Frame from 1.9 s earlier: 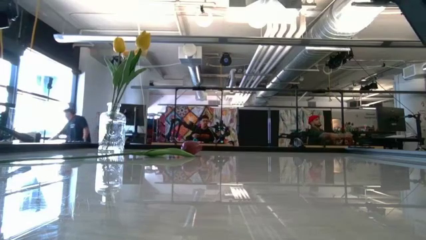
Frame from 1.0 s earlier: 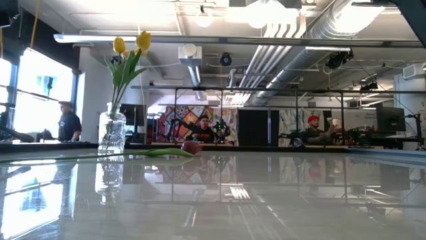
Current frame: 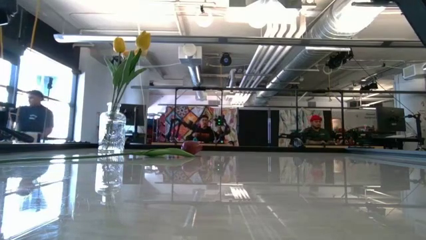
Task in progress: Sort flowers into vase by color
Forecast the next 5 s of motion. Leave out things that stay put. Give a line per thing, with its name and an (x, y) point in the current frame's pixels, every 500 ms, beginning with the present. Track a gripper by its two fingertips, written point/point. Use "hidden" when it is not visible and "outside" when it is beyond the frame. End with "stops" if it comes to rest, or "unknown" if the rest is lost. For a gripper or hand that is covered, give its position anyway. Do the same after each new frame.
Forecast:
robot's right gripper: outside outside outside outside outside outside outside/(200, 2) (210, 67)/(216, 68) (200, 72)/(203, 76) outside outside

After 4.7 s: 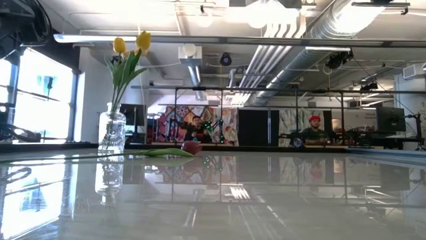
robot's right gripper: outside outside outside outside outside outside outside/(183, 18) (172, 36)/(184, 50) (174, 67)/(182, 76) (160, 120)/(166, 122) (161, 155)/(165, 154)

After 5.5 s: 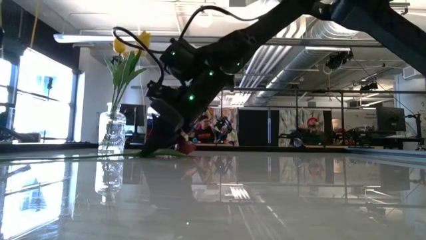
red tulip with green stem: (136, 154) (146, 153) (170, 155) (174, 155) (175, 156) (191, 103) (207, 51) (195, 29) (187, 13) (185, 16) (177, 17)
robot's right gripper: (144, 157)/(151, 158) (164, 161)/(170, 161) (198, 148)/(200, 150) (214, 155)/(211, 154) (216, 162)/(215, 162) (243, 115)/(243, 115) (227, 48)/(228, 48) outside outside outside outside

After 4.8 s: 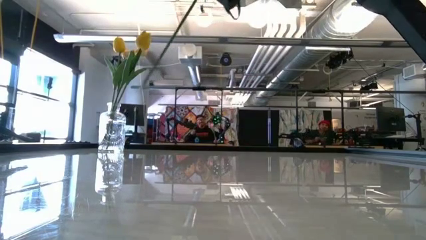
red tulip with green stem: (184, 19) (168, 14) (165, 14) (169, 18) (165, 14) (143, 10) (110, 12) hidden hidden hidden hidden
robot's left gripper: outside outside outside (188, 8)/(188, 8) outside outside outside outside outside outside outside

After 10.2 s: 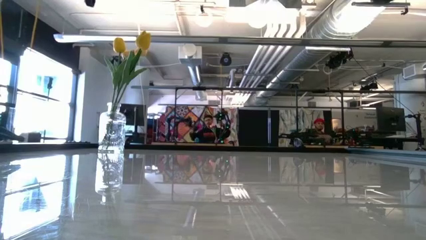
robot's left gripper: outside outside outside (128, 11)/(128, 11) (124, 26)/(124, 26) (108, 16)/(108, 16) (112, 28)/(112, 28) (109, 33)/(109, 33) (107, 41)/(107, 41) (111, 50)/(111, 50) (105, 53)/(105, 53)
robot's right gripper: outside outside outside outside outside outside (334, 13)/(334, 13) (332, 34)/(332, 34) (331, 51)/(331, 51) (331, 59)/(331, 59) (332, 63)/(332, 63)

